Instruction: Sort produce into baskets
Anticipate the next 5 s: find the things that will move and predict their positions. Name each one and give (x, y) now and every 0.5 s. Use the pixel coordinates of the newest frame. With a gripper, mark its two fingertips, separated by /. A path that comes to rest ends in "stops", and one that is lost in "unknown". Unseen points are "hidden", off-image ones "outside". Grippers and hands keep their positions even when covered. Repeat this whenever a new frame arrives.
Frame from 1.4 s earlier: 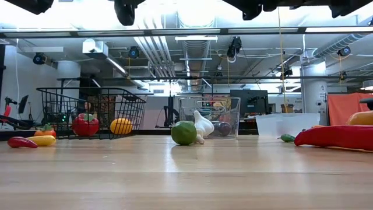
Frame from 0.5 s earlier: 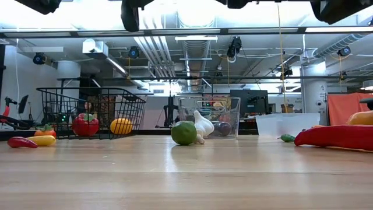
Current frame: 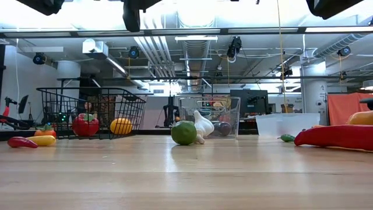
small pale green vegetable: hidden hidden hidden hidden hidden hidden hidden hidden (221, 53) (246, 72) (286, 103)
robot's left gripper: outside outside outside outside outside outside outside outside (166, 21)/(171, 6) (154, 45)/(160, 34) (154, 45)/(160, 35)
robot's right gripper: outside outside outside outside outside outside outside outside (196, 24)/(200, 26) (258, 80)/(261, 79) (282, 103)/(287, 102)

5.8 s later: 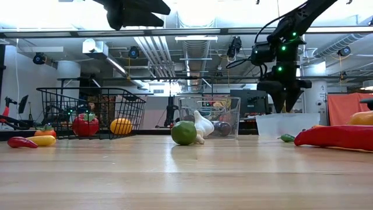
green lime: (184, 133) (184, 133) (184, 133) (184, 133) (184, 133) (184, 133) (184, 133) (185, 133) (185, 131) (177, 121) (142, 100)
robot's left gripper: (163, 23)/(168, 13) (158, 33)/(163, 22) (144, 52)/(145, 35) (106, 82)/(104, 66) (144, 82)/(144, 78) (170, 109)/(178, 113) (178, 121)/(189, 127) (184, 130)/(194, 136) (182, 132)/(191, 138) (179, 112)/(185, 114) (131, 55)/(136, 54)
robot's right gripper: (279, 112)/(287, 111) (265, 84)/(273, 87) (247, 50)/(252, 58) (249, 54)/(251, 62) (253, 68)/(255, 75) (254, 70)/(257, 78) (254, 71)/(257, 81) stops

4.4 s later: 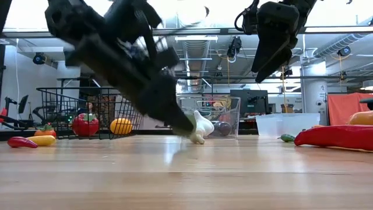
green lime: (184, 125) (149, 104) (114, 84) (109, 90) (107, 103) (115, 116) (125, 127) stops
robot's left gripper: (183, 124)/(189, 127) (142, 56)/(146, 55) (112, 77)/(117, 75) (111, 88)/(114, 88) (105, 106)/(108, 108) (105, 103)/(109, 108) (119, 74)/(126, 75) (122, 37)/(129, 34) (124, 23)/(132, 20) stops
robot's right gripper: (255, 72)/(258, 81) (254, 72)/(258, 81) (254, 71)/(257, 81) (254, 71)/(257, 81) (254, 72)/(258, 81) (254, 72)/(258, 81) (255, 72)/(263, 84) (279, 88)/(293, 94) (280, 106)/(287, 105) (282, 125)/(287, 121) (284, 136)/(289, 132)

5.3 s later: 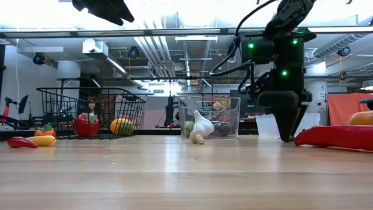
small green chili pepper: (287, 138) (288, 138) (274, 127) (228, 85) (242, 88) hidden hidden hidden hidden hidden hidden
robot's left gripper: (123, 24)/(132, 21) (123, 24)/(132, 21) (123, 24)/(132, 21) (123, 24)/(132, 21) (123, 24)/(132, 22) (124, 27)/(133, 28) (126, 32)/(134, 36) (127, 38)/(136, 40) (138, 50)/(146, 50) (150, 45)/(153, 41) (163, 27)/(163, 19)
robot's right gripper: (285, 140)/(290, 137) (284, 143)/(287, 141) (269, 132)/(270, 132) (217, 79)/(218, 80) (249, 94)/(250, 93) (274, 112)/(276, 112) (274, 118)/(278, 116) (264, 106)/(270, 104) (259, 78)/(262, 80) (317, 90)/(314, 91) (330, 123)/(324, 120)

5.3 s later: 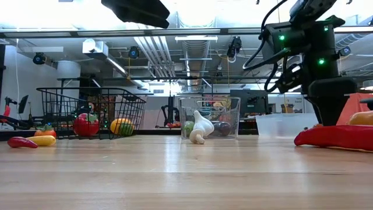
long orange pepper: (333, 132) (333, 132) (324, 120) (267, 86) (212, 69) (203, 91) (206, 107) (209, 121) (210, 130) stops
robot's left gripper: (167, 26)/(167, 17) (168, 25)/(169, 16) (167, 26)/(170, 18) (164, 27)/(168, 22) (125, 43)/(127, 47) (111, 48)/(114, 53) (111, 48)/(115, 53) (112, 48)/(115, 53) (115, 47)/(119, 51) (130, 44)/(134, 42) (151, 39)/(156, 32)
robot's right gripper: (329, 132)/(324, 128) (326, 144)/(320, 139) (313, 135)/(311, 132) (241, 72)/(242, 75) (194, 46)/(197, 48) (192, 78)/(197, 79) (195, 96)/(201, 96) (194, 97)/(202, 98) (199, 71)/(206, 73) (231, 46)/(233, 56) (265, 45)/(264, 57)

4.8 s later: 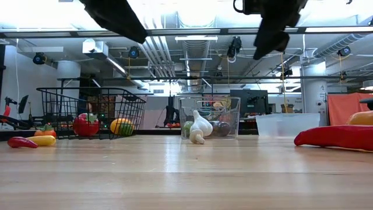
white mushroom: (197, 137) (197, 137) (197, 137) (197, 137) (199, 137) (198, 115) (192, 64) (188, 34) hidden (194, 1) hidden
robot's left gripper: (143, 42)/(145, 37) (170, 46)/(176, 40) (192, 105)/(204, 112) (197, 133)/(207, 139) (201, 133)/(205, 136) (203, 131)/(205, 133) (204, 59)/(206, 57) (190, 26)/(191, 22) outside outside outside
robot's right gripper: (257, 47)/(256, 58) (267, 44)/(264, 56) (264, 45)/(261, 55) (266, 48)/(262, 58) (264, 48)/(261, 58) (264, 51)/(262, 60) (242, 45)/(236, 51) (224, 9)/(222, 10) outside outside outside

